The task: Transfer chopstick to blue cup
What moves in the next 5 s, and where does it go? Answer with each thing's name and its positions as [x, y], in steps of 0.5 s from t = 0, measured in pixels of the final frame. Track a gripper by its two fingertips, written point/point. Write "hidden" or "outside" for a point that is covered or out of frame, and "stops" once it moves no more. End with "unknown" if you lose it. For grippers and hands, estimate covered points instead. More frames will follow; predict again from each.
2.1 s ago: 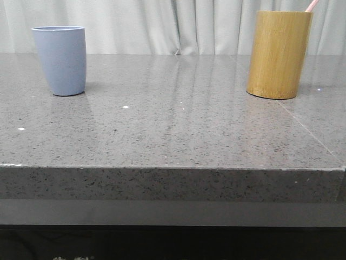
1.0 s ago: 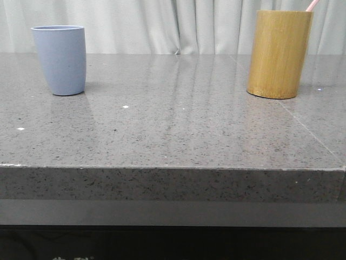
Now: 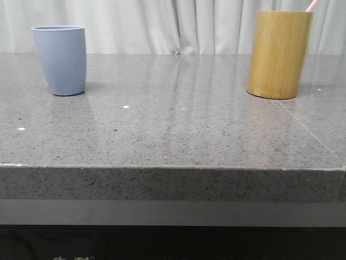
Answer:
blue cup: [62, 60] [62, 60] [62, 60] [62, 60] [68, 58] [99, 51] [131, 43] [152, 46] [164, 54] [176, 61] [176, 61]
left gripper: outside outside outside outside [32, 36]/[66, 37] [68, 31]/[90, 31] [106, 26]/[115, 25] [126, 31]/[138, 29] [138, 39]/[153, 37] [149, 47]/[168, 44] outside

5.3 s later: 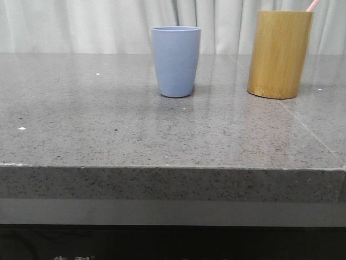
pink chopstick: [296, 29] [296, 29] [296, 29] [296, 29] [298, 28] hidden hidden [175, 14] [180, 25] [189, 31] [190, 31]

